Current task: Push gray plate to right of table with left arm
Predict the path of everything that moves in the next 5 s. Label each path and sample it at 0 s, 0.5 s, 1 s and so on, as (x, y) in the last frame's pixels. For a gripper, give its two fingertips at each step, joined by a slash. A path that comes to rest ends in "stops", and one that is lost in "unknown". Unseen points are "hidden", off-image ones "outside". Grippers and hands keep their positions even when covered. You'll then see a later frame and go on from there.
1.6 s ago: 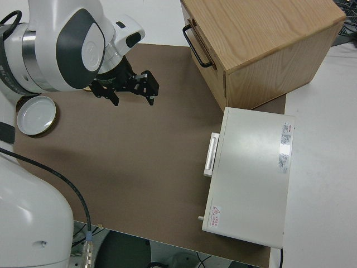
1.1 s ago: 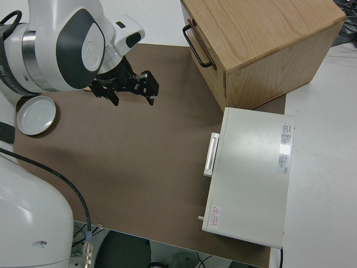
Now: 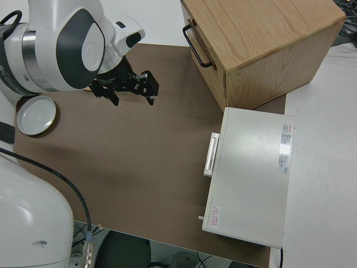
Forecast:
gray plate: (36, 116) (36, 116) (36, 116) (36, 116) (36, 116) (36, 116) (36, 116) (36, 116) (36, 116) (43, 118) (51, 121)
left gripper: outside outside outside outside outside outside (28, 120)/(11, 125) (26, 120)/(15, 124) (23, 120)/(22, 121) (30, 122)/(28, 123) (37, 124)/(35, 125)

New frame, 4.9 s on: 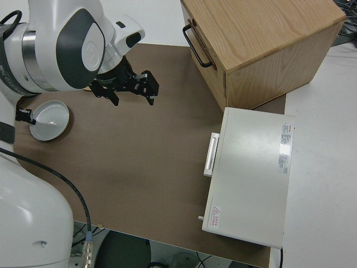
gray plate: (49, 121) (64, 127) (79, 134) (94, 140) (108, 143) (122, 146) (128, 147) stops
left gripper: (35, 123)/(33, 124) (49, 129)/(48, 131) (64, 136)/(62, 137) (78, 141)/(76, 143) (91, 145)/(89, 147) (104, 149)/(102, 150) (109, 147)/(104, 150) (107, 142)/(96, 146) (105, 137)/(88, 143) outside outside

